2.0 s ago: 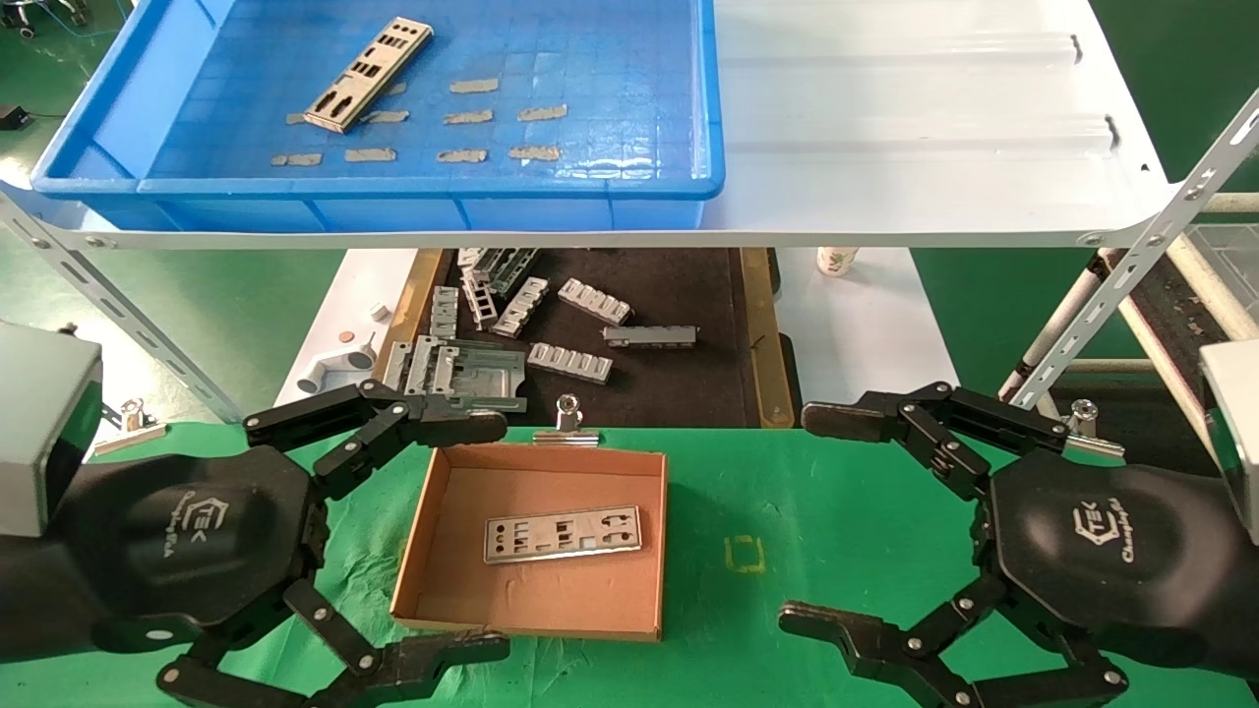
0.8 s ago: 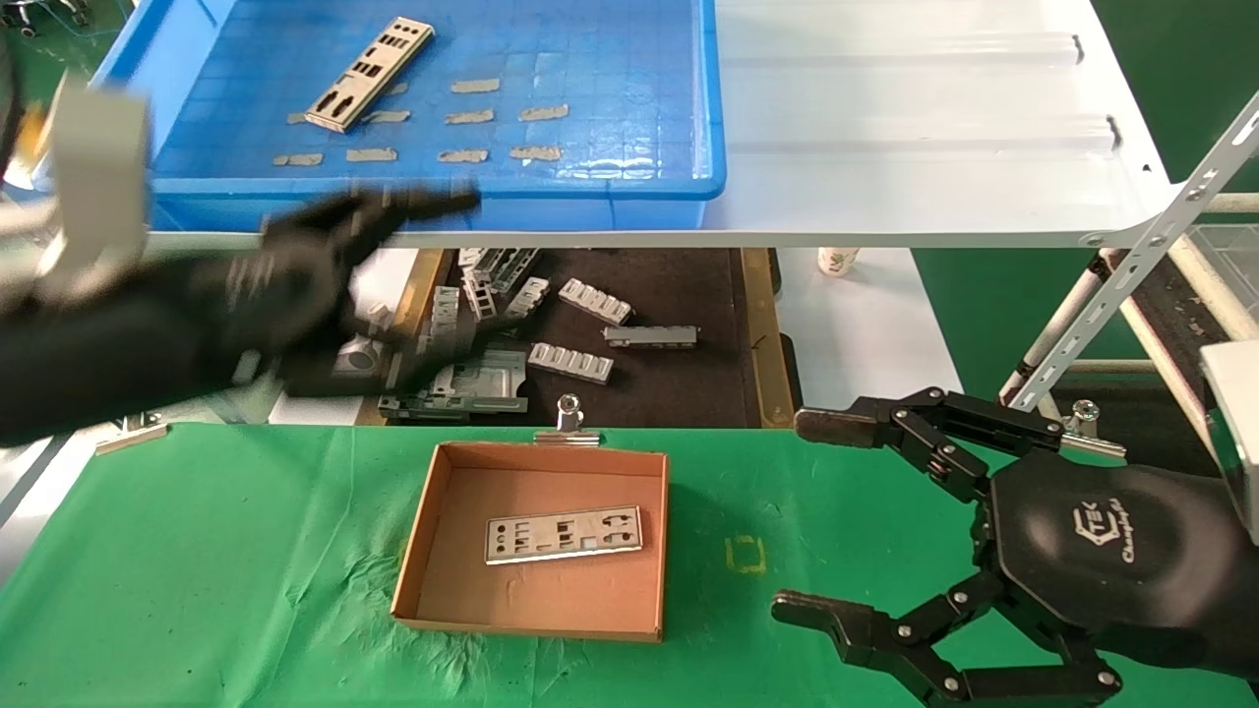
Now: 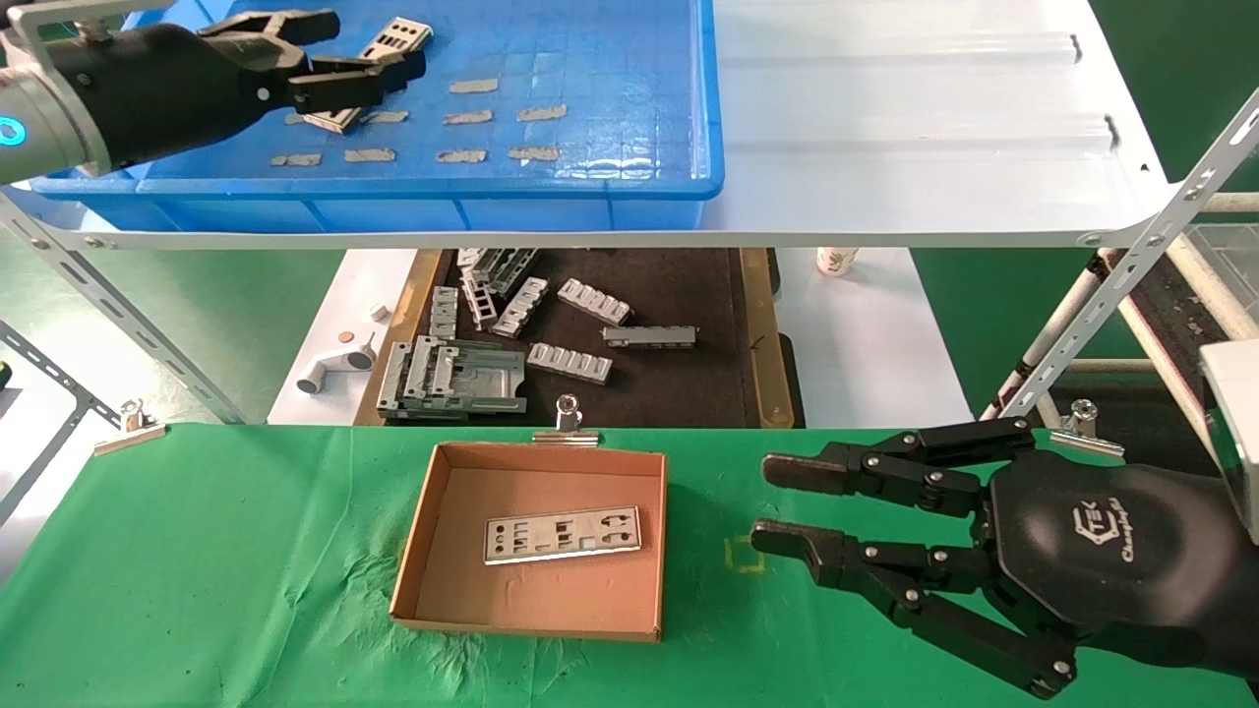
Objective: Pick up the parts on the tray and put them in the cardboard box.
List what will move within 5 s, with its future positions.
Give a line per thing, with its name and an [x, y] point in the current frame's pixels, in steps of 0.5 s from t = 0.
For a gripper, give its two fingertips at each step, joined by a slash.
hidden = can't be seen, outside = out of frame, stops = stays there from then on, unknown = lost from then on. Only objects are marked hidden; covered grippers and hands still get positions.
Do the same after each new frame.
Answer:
metal I/O shield plate: [370, 73] [370, 73] [370, 73] [370, 73] [376, 71] [374, 28] [434, 12] [504, 128] [543, 438] [551, 519] [550, 531]
left gripper: [336, 24]/[423, 63] [303, 41]/[395, 73] [313, 49]/[403, 77] [332, 56]/[402, 77] [348, 59]/[394, 72] [354, 20]/[393, 29] [414, 1]/[447, 23] [484, 94]/[500, 159] [538, 403]/[536, 467] [551, 490]/[546, 545] [552, 503]/[549, 554]
right gripper: [763, 468]/[753, 535] [759, 492]/[757, 509] stops

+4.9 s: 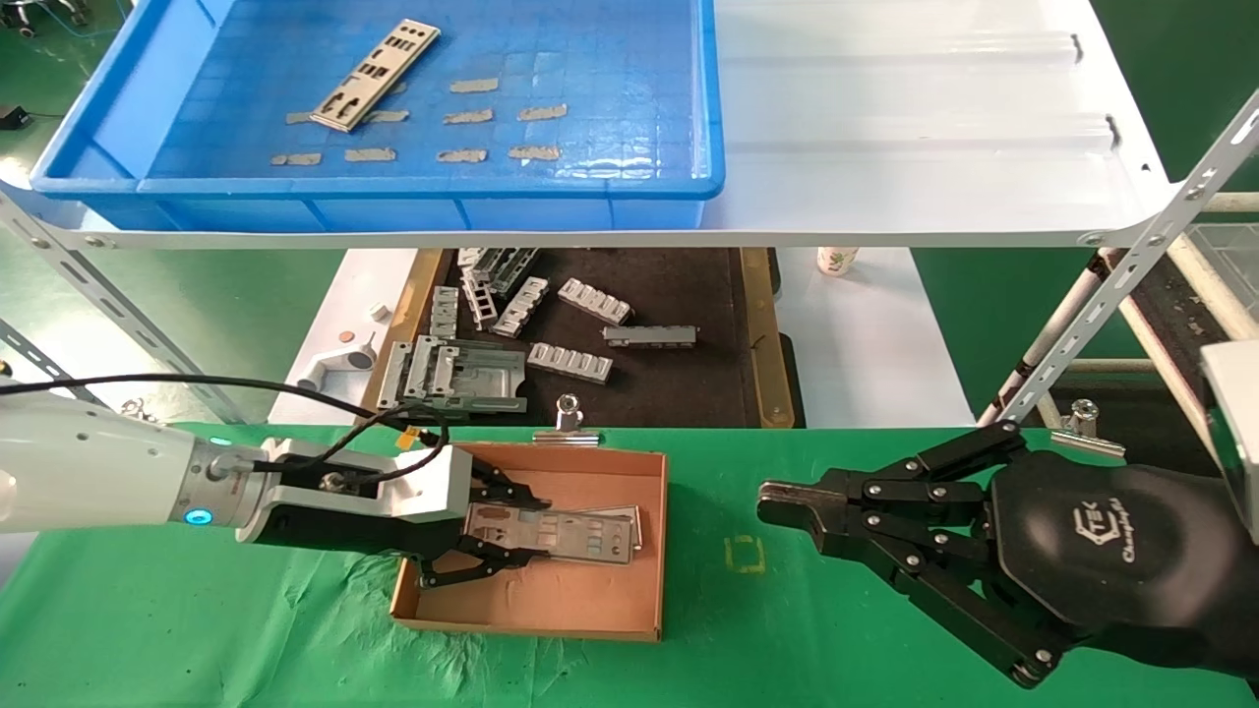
left gripper: [551, 503]/[547, 555] [557, 501]/[557, 551] [561, 500]/[563, 547] [555, 503]/[561, 553] [555, 476]/[564, 548] [555, 448]/[567, 543] [555, 421]/[570, 539] [542, 402]/[563, 534] [529, 390]/[553, 539] [521, 404]/[537, 578] [512, 418]/[521, 618]
right gripper: [759, 494]/[757, 507] [759, 494]/[757, 507] [759, 494]/[757, 507] [759, 494]/[757, 507] [760, 488]/[756, 514] [761, 482]/[755, 521] [761, 476]/[753, 527] [781, 446]/[764, 571] [797, 422]/[774, 607] stops

